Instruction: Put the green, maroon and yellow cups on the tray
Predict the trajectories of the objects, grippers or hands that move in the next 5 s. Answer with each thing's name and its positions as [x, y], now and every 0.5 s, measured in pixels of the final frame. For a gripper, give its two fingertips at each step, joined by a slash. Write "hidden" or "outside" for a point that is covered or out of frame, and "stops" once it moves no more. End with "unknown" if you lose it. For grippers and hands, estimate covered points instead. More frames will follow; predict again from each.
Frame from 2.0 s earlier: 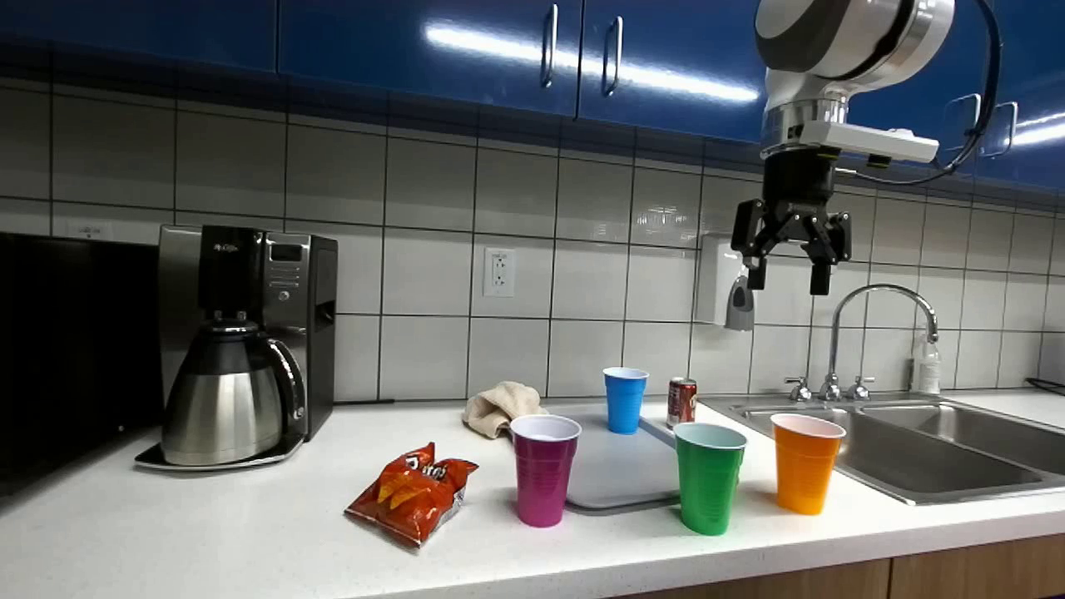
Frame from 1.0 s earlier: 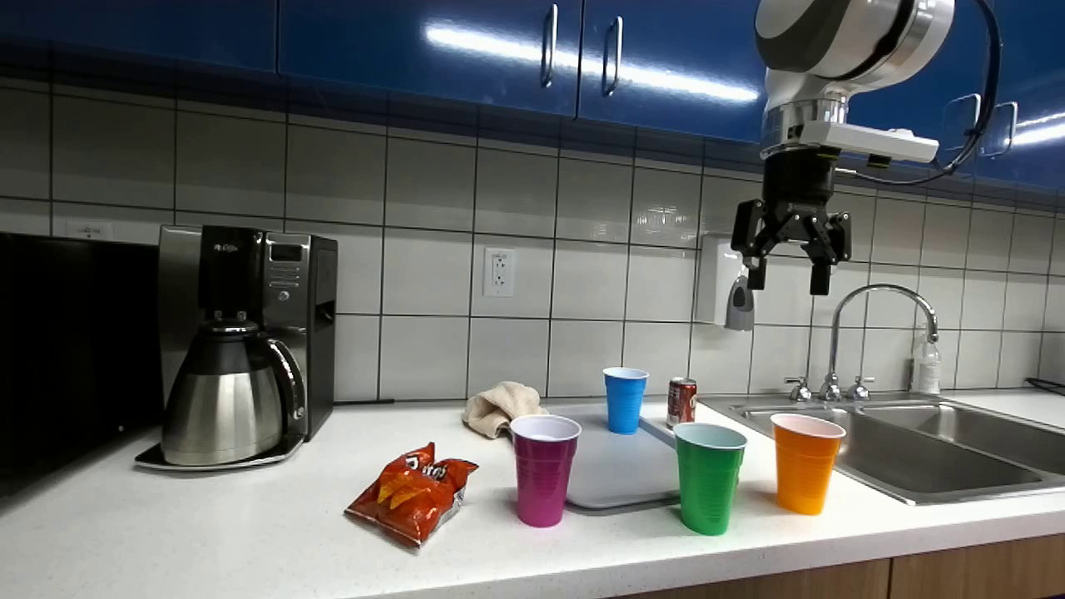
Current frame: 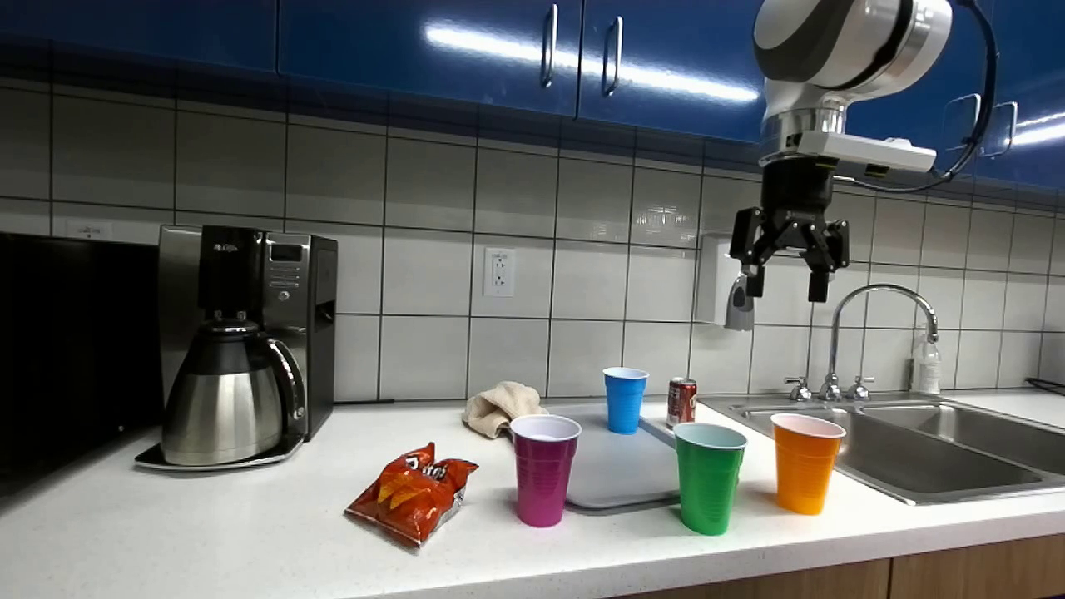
gripper: [813, 301]/[758, 298] [812, 321]/[759, 321] [807, 343]/[754, 345] [808, 368]/[753, 371] [810, 389]/[753, 393] [814, 407]/[756, 412] [819, 422]/[760, 428] [814, 431]/[756, 437] [814, 441]/[755, 447] [809, 436]/[751, 442] [793, 445]/[765, 448]

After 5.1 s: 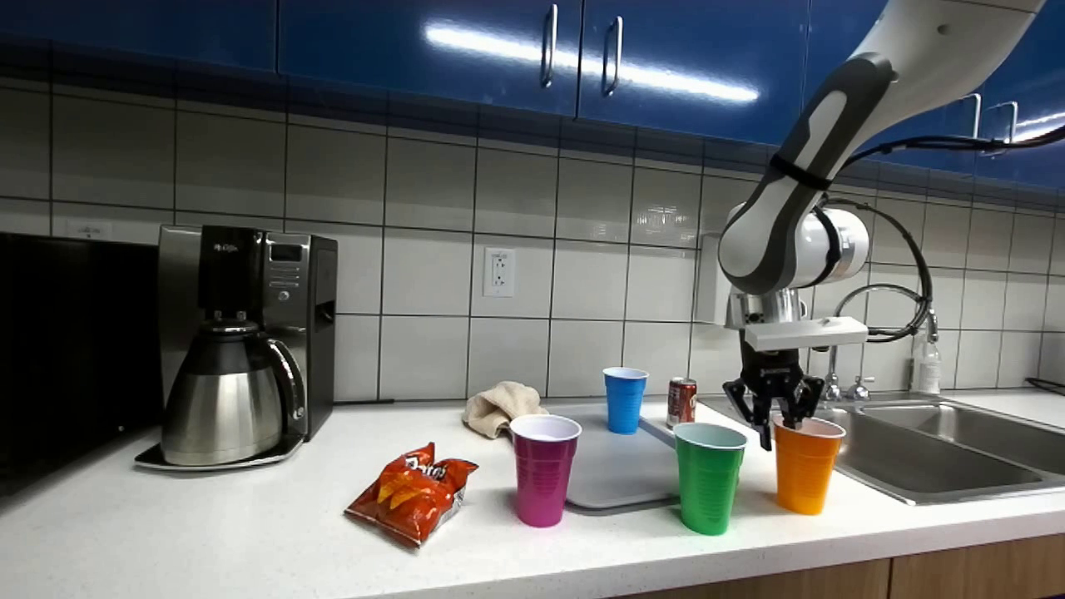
orange-yellow plastic cup: [805, 463] [804, 446] [795, 429] [768, 417] [738, 414] [716, 418] [699, 425] [692, 429] stops
gripper: [790, 446]/[767, 448] [782, 439]/[780, 440] [770, 412]/[768, 413] [745, 401]/[743, 401] [716, 400]/[715, 400] [688, 406]/[687, 406] [672, 411]/[671, 411] [675, 416]/[664, 417] [685, 399]/[646, 403] [706, 380]/[656, 385] [733, 371]/[679, 376]

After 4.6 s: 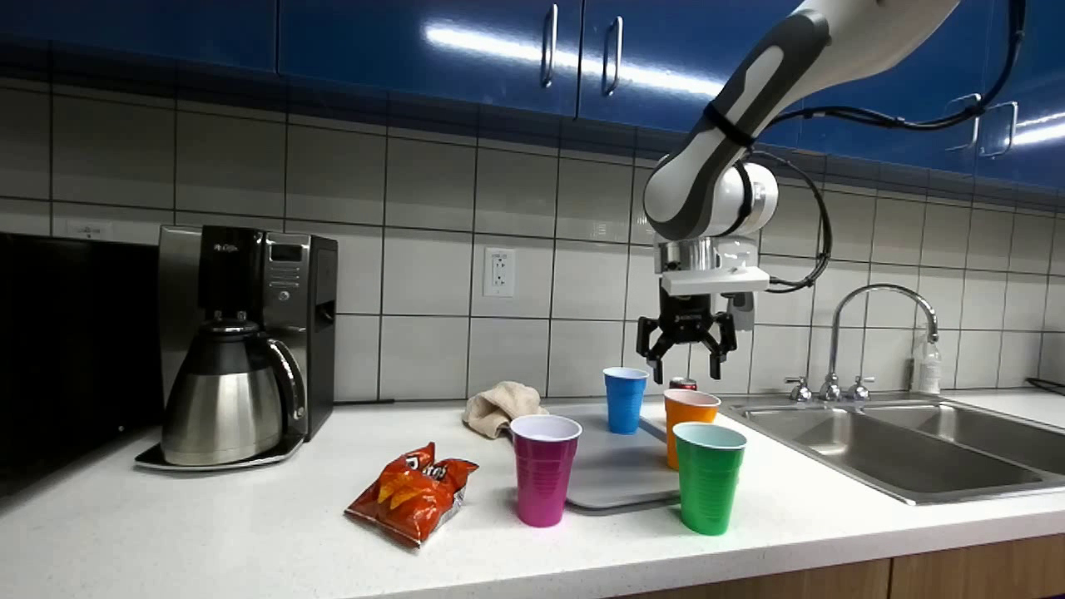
gripper: [712, 378]/[661, 383] [738, 371]/[683, 377] [746, 381]/[687, 389] [737, 391]/[676, 400] [731, 395]/[671, 404] [723, 409]/[664, 418] [722, 427]/[663, 437] [717, 441]/[658, 451] [706, 455]/[669, 462] [691, 463]/[688, 463] [690, 460]/[689, 461]

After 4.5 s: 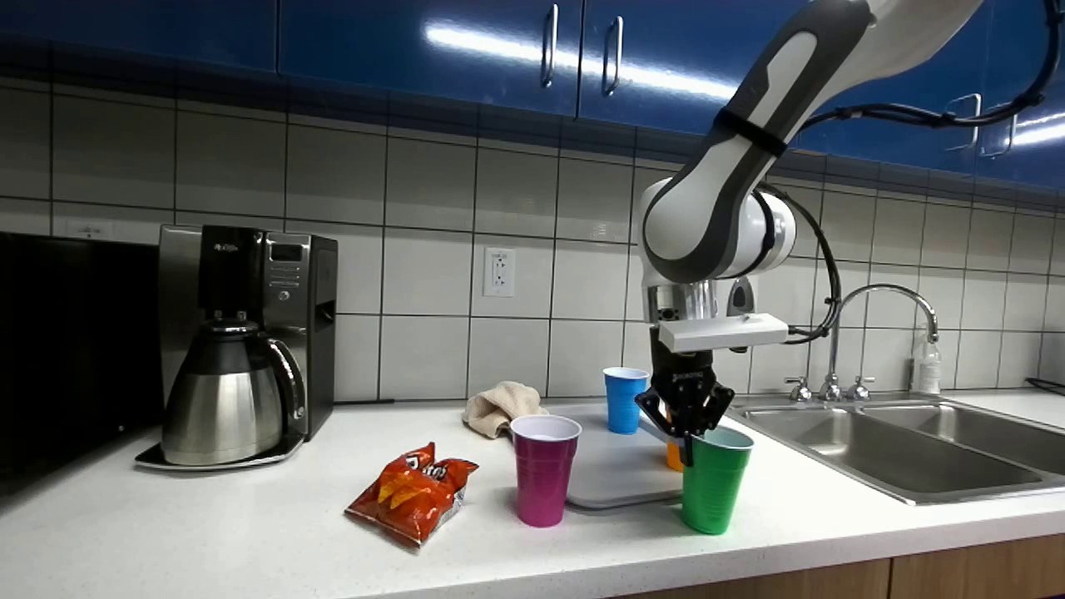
green plastic cup: [714, 478] [709, 459] [704, 440] [691, 424] [681, 418] [673, 421] [670, 429] [668, 435] [667, 439] stops
gripper: [690, 463]/[688, 463] [690, 459]/[689, 460] [680, 423]/[679, 423] [667, 398]/[665, 399] [660, 405]/[659, 406] [651, 409]/[650, 409] [647, 418]/[646, 418] [648, 426]/[647, 426] [648, 432]/[647, 432] [643, 433]/[642, 433] [657, 434]/[639, 439]

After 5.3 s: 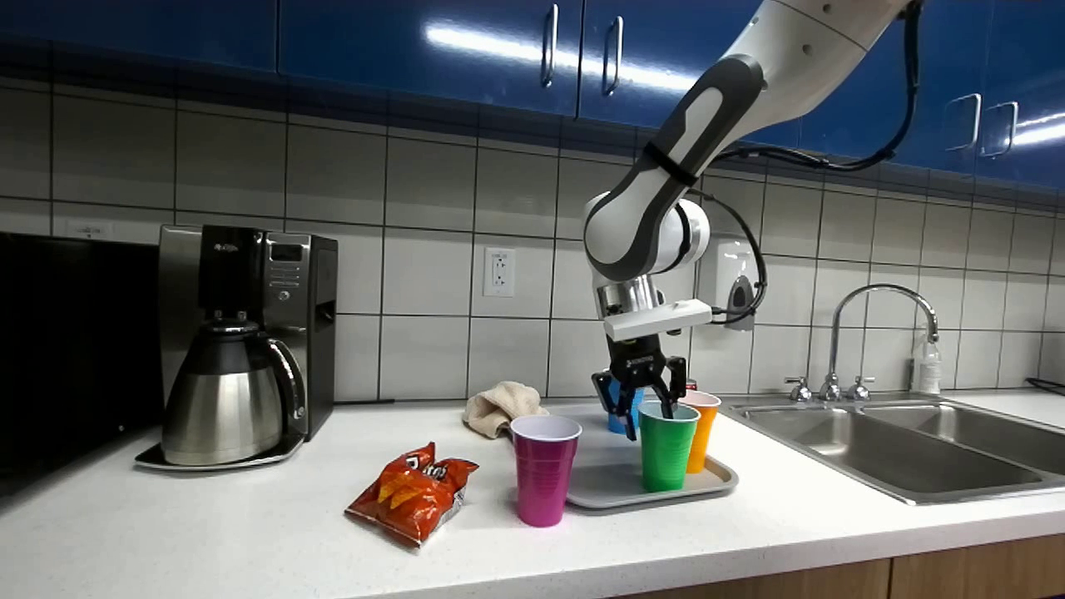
gripper: [668, 429]/[634, 438] [676, 408]/[624, 422] [678, 376]/[626, 389] [680, 374]/[628, 387] [680, 374]/[628, 387] [680, 374]/[628, 387] [678, 374]/[625, 387] [662, 374]/[610, 387] [642, 381]/[589, 393] [620, 396]/[566, 404] [610, 413]/[557, 422]

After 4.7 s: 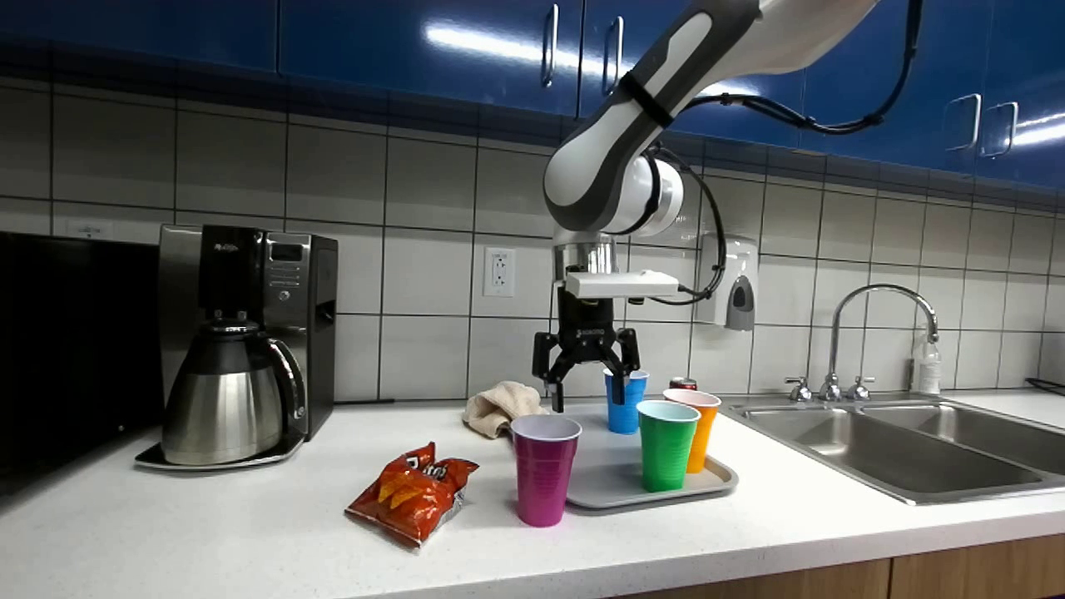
maroon plastic cup: [543, 469] [543, 469] [543, 469] [538, 469] [532, 469] [528, 461] [528, 440] [539, 418] [553, 409] stops
gripper: [615, 403]/[562, 411] [601, 420]/[548, 429] [586, 433]/[532, 443] [578, 443]/[534, 451] [563, 452]/[550, 455] [556, 451]/[555, 451] [549, 428]/[548, 428] [568, 408]/[567, 408] [576, 401]/[575, 401] [576, 405]/[575, 405] [577, 411]/[577, 411]

